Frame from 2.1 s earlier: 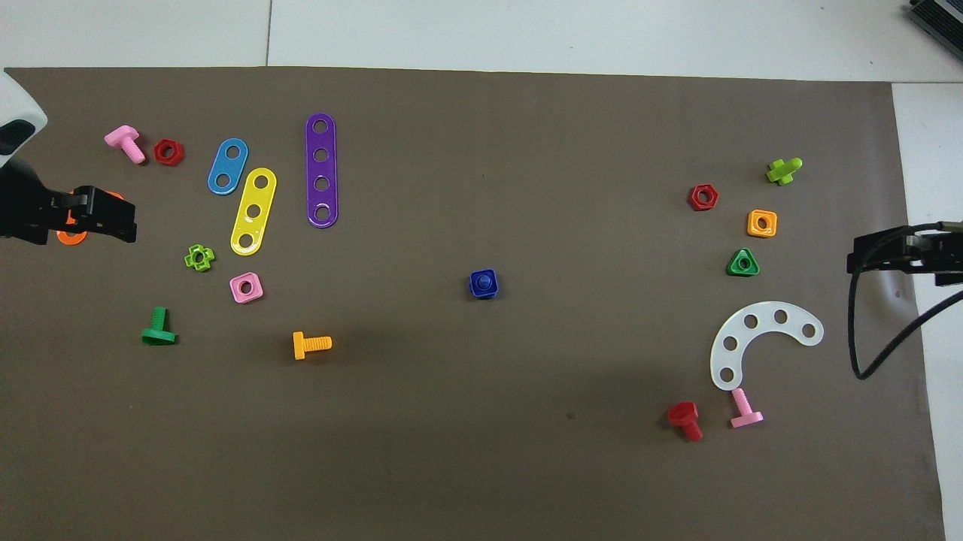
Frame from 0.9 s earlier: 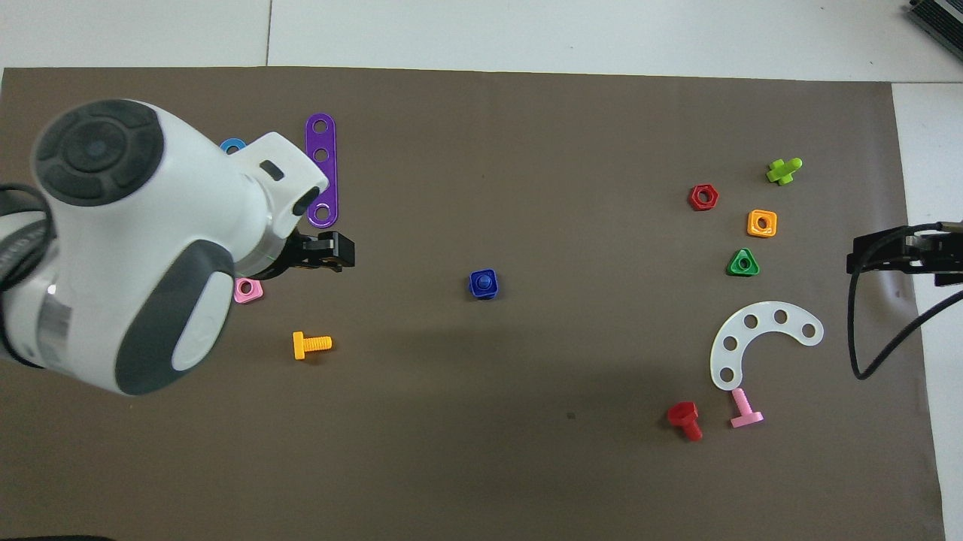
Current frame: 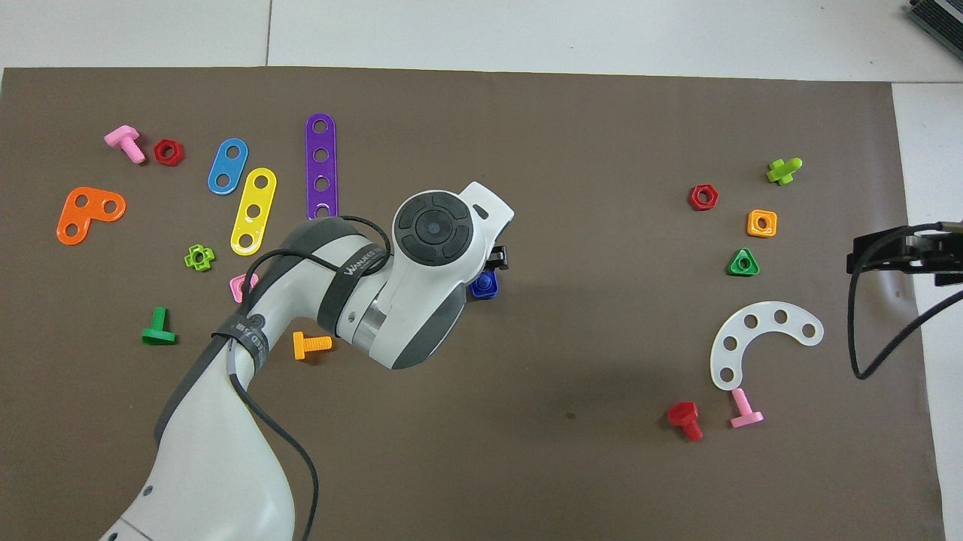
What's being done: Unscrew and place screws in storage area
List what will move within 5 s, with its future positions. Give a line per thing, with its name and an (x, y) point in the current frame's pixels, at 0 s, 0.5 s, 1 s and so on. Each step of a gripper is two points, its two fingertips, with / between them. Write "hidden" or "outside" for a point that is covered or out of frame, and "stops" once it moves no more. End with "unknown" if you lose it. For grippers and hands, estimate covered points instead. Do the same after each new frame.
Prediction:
robot's left gripper: (486, 262)/(433, 268) (501, 263)/(450, 268) (507, 270)/(458, 273) (505, 276)/(460, 277) (499, 279)/(461, 280) (496, 278)/(462, 279) (495, 279)/(463, 280) (492, 279)/(466, 280) (492, 280)/(466, 281) (492, 276)/(465, 277) (463, 240)/(435, 244)

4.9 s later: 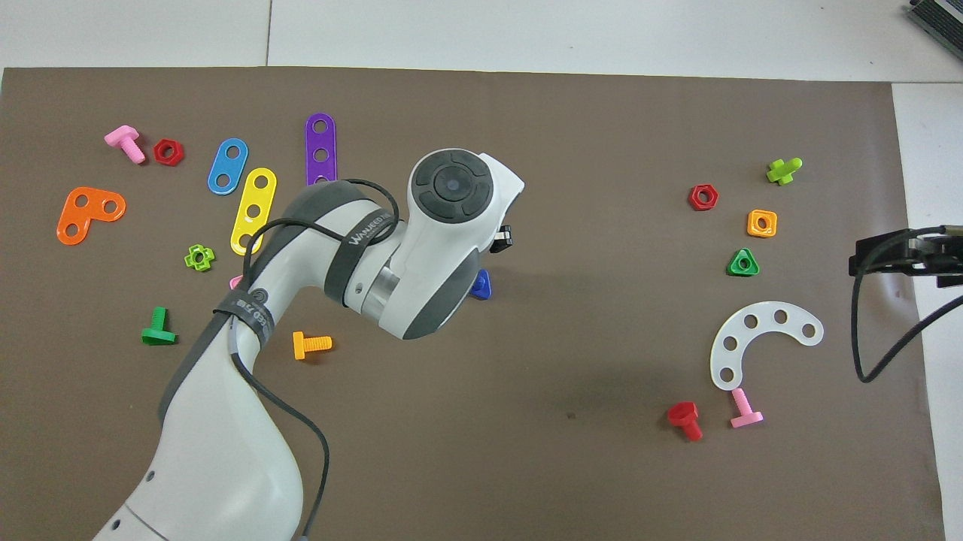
blue square nut: hidden (372, 231) (321, 261) (313, 269) stops
blue triangular-head screw: (479, 284) (479, 284) (479, 284) (479, 284) hidden hidden hidden hidden (587, 225) (667, 241) (695, 258)
robot's left gripper: (475, 249)/(447, 252) (383, 225)/(355, 224) (326, 258)/(300, 253) (324, 258)/(274, 249) (186, 203)/(119, 204) (119, 203)/(40, 207) (99, 235)/(13, 241) (98, 224)/(12, 228) (106, 229)/(21, 233) (118, 232)/(34, 238) (103, 215)/(16, 220)
robot's right gripper: (940, 276)/(856, 266) (876, 258)/(794, 254) (646, 247)/(578, 240) (530, 265)/(473, 258) (505, 275)/(466, 272) (499, 284)/(466, 281) (492, 283)/(473, 281) (489, 281)/(478, 280) (589, 222)/(576, 220) (688, 232)/(676, 231) (710, 255)/(699, 254)

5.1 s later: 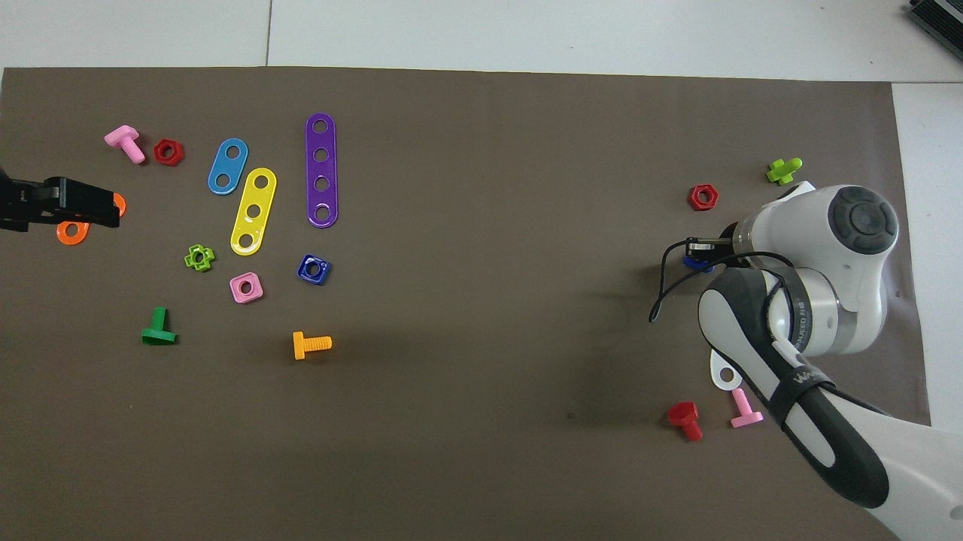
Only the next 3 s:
robot's left gripper: (107, 215)/(20, 220) (120, 219)/(33, 217) (125, 226)/(39, 223) (118, 234)/(34, 232) (113, 238)/(29, 238) stops
robot's right gripper: (709, 256)/(698, 255) (720, 249)/(686, 246) (804, 214)/(740, 203) (922, 251)/(838, 237) (939, 269)/(853, 259) stops

